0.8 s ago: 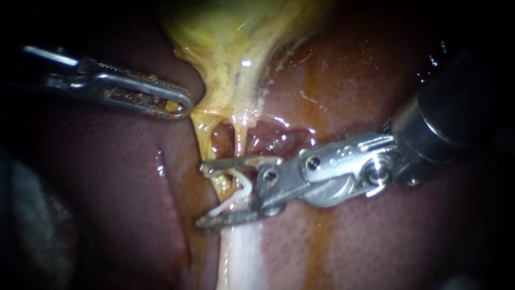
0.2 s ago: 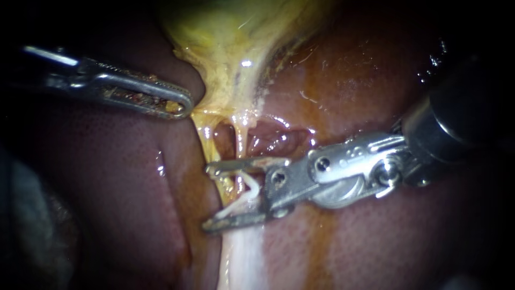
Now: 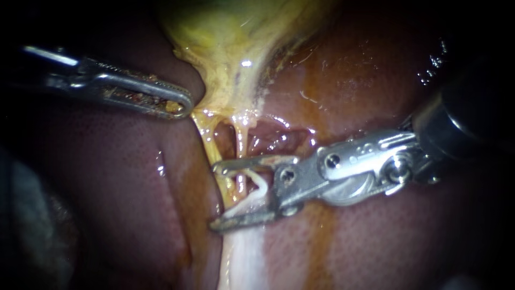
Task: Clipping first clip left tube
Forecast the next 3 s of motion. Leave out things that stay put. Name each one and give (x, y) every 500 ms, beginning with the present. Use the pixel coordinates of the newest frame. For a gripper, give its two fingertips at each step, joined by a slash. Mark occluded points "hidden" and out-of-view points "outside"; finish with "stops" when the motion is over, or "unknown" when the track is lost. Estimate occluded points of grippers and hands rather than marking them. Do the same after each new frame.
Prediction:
white surgical clip: (247, 190) (260, 185) (251, 191) (241, 196) (221, 201) (214, 216) (208, 228)
yellow tube: (214, 160) (216, 161) (215, 160) (214, 160) (210, 161) (205, 169) (201, 176)
left gripper: (193, 102)/(190, 112) (193, 103)/(190, 113) (193, 104)/(190, 114) (192, 105)/(189, 114) (193, 105)/(190, 114) (193, 110)/(189, 119) (193, 114)/(189, 123)
right gripper: (214, 168)/(210, 226) (228, 164)/(224, 220) (218, 171)/(216, 224) (208, 177)/(208, 227) (191, 184)/(187, 234) (182, 200)/(177, 250) (175, 213)/(170, 263)

